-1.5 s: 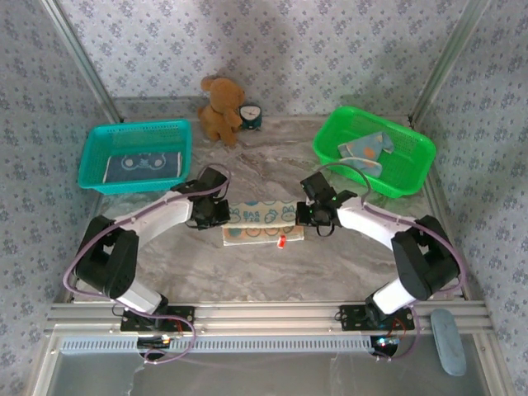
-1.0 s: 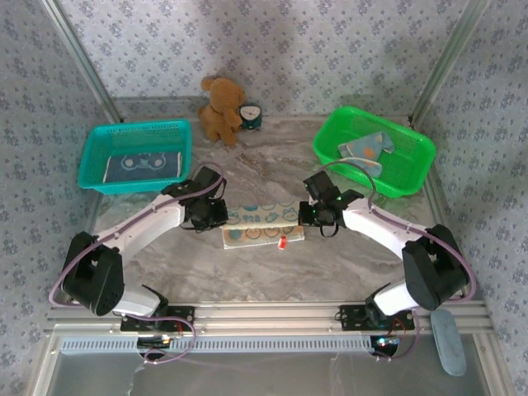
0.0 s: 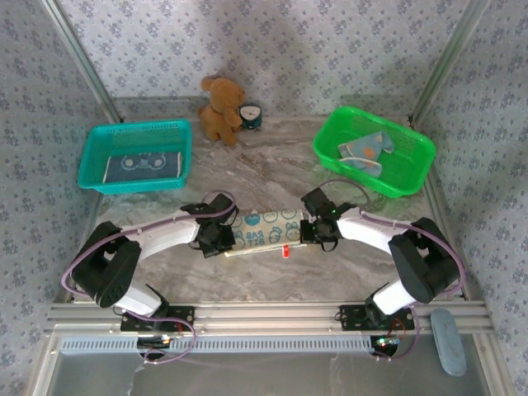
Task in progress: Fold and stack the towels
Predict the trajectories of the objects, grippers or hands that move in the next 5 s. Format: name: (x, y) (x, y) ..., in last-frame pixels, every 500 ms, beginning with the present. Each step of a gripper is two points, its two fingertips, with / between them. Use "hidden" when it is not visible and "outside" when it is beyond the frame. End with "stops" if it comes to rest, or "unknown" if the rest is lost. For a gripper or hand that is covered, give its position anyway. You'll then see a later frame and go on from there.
cream rabbit-print towel: (266, 232) (265, 232) (264, 232) (264, 231) (264, 231) (258, 227) (226, 210) (182, 172) (199, 144) (180, 140) (169, 141)
robot's left gripper: (225, 250)/(227, 249) (220, 246)/(231, 242) (224, 240)/(236, 236) (220, 239)/(232, 236) (224, 240)/(234, 238) (226, 237)/(227, 237) (200, 199)/(201, 198) (166, 153)/(167, 153) (181, 124)/(182, 124) (155, 122)/(156, 122) (137, 136)/(138, 136)
robot's right gripper: (307, 237)/(307, 237) (300, 231)/(306, 231) (293, 229)/(299, 228) (293, 231)/(298, 230) (293, 231)/(298, 230) (287, 228)/(303, 227) (283, 207)/(310, 207) (283, 201)/(311, 200) (288, 201)/(317, 200) (289, 197)/(317, 197) (285, 195)/(313, 194)

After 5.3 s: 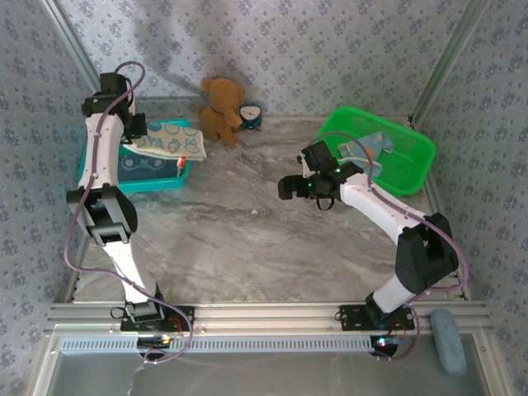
cream rabbit-print towel: (167, 141) (161, 141) (158, 150) (152, 161) (148, 162) stops
blue polka-dot towel: (364, 153) (364, 153) (364, 153) (364, 153) (364, 153) (364, 153) (364, 154) (365, 151) (370, 133) (346, 96) (269, 164)
robot's left gripper: (133, 134)/(134, 134) (127, 132)/(128, 132) (131, 142)/(132, 142) (126, 150)/(136, 149) (113, 147)/(142, 143) (135, 140)/(165, 132) (186, 164)/(215, 159) (182, 175)/(213, 168) (181, 177)/(211, 169) (182, 177)/(213, 170) (173, 186)/(204, 179)
robot's right gripper: (284, 192)/(312, 191) (282, 191)/(309, 188) (283, 194)/(311, 192) (284, 196)/(312, 194) (285, 196)/(312, 194) (313, 161)/(342, 164) (352, 142)/(378, 153) (359, 158)/(368, 162) (374, 130)/(375, 131) (355, 88)/(356, 89) (273, 154)/(274, 154)

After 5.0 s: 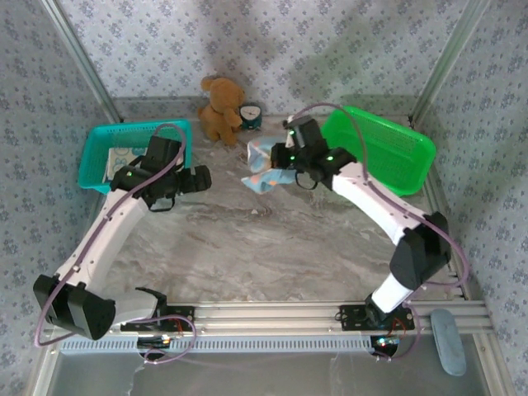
blue polka-dot towel: (269, 164) (248, 195) stops
robot's left gripper: (173, 186)/(204, 179) (168, 199)/(199, 192) (198, 201)/(218, 194) (223, 185)/(234, 181) (231, 181)/(238, 178) (238, 178)/(240, 177) (236, 178)/(238, 178) (229, 199)/(237, 195) (229, 198)/(238, 193) (233, 205)/(236, 204) (233, 205)/(236, 204)
robot's right gripper: (274, 153)/(275, 153) (252, 178)/(271, 178) (267, 199)/(281, 198) (270, 207)/(284, 206) (273, 208)/(287, 207) (274, 207)/(288, 206) (275, 199)/(290, 199) (256, 157)/(271, 159) (261, 157)/(267, 159) (260, 157)/(270, 160) (254, 157)/(261, 159)

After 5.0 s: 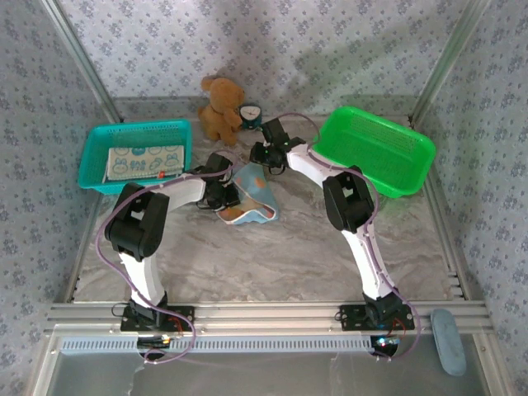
blue polka-dot towel: (249, 197) (247, 195) (247, 189) (256, 196) (265, 203) (258, 195) (254, 193) stops
robot's left gripper: (233, 205)/(236, 204) (230, 200)/(230, 200) (213, 177)/(214, 177) (223, 177)/(227, 176) (238, 220)/(238, 220) (233, 198)/(234, 198) (223, 206)/(228, 204) (231, 231)/(241, 227) (234, 236)/(243, 232) (240, 234)/(241, 234) (240, 234)/(241, 234)
robot's right gripper: (254, 157)/(261, 159) (263, 157)/(264, 157) (289, 169)/(290, 169) (291, 199)/(305, 201) (292, 208)/(299, 208) (277, 228)/(284, 228) (274, 217)/(284, 217) (289, 209)/(300, 209) (295, 207)/(307, 208) (297, 214)/(308, 215) (297, 214)/(306, 214)

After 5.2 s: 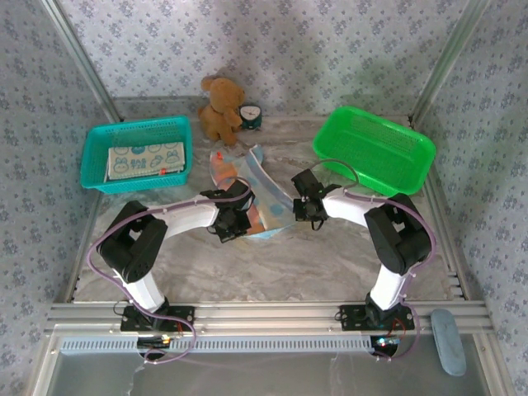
blue polka-dot towel: (252, 192) (252, 188) (254, 176) (252, 159) (250, 142) (254, 160) (258, 178) stops
robot's left gripper: (240, 234)/(241, 234) (236, 216)/(237, 216) (221, 163)/(221, 163) (204, 103)/(204, 103) (205, 91)/(206, 91) (187, 106)/(187, 106) (198, 111)/(198, 111) (219, 116)/(219, 115) (220, 129)/(221, 129) (216, 137)/(216, 137) (212, 127)/(212, 127)
robot's right gripper: (301, 214)/(305, 214) (300, 205)/(300, 205) (309, 160)/(309, 160) (305, 112)/(305, 112) (296, 94)/(297, 94) (299, 115)/(299, 115) (315, 113)/(316, 113) (297, 120)/(297, 120) (293, 126)/(293, 126) (296, 138)/(296, 138) (299, 132)/(299, 132)

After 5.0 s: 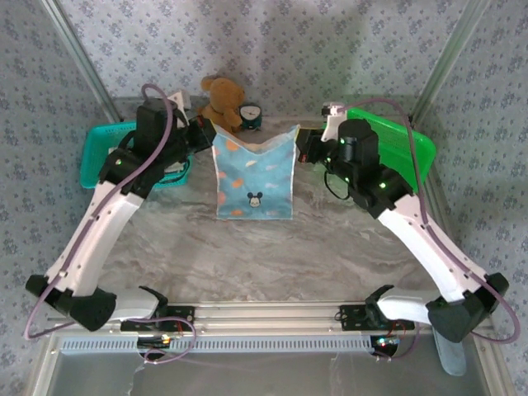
blue polka-dot towel: (255, 177) (246, 186) (246, 191) (257, 189) (258, 198) (258, 205) (258, 210) (258, 213) stops
robot's left gripper: (211, 127)/(212, 127) (195, 126)/(195, 126) (189, 123)/(189, 123) (212, 128)/(213, 128) (219, 147)/(219, 147) (215, 169)/(215, 169) (214, 191)/(215, 191) (217, 211)/(217, 211) (217, 233)/(217, 233) (220, 244)/(220, 244) (219, 245)/(220, 244)
robot's right gripper: (299, 131)/(299, 131) (297, 137)/(297, 137) (306, 128)/(306, 128) (299, 128)/(300, 128) (294, 145)/(294, 145) (293, 169)/(294, 169) (295, 188)/(295, 188) (299, 209)/(300, 209) (297, 230)/(297, 230) (296, 243)/(296, 243) (293, 244)/(300, 243)

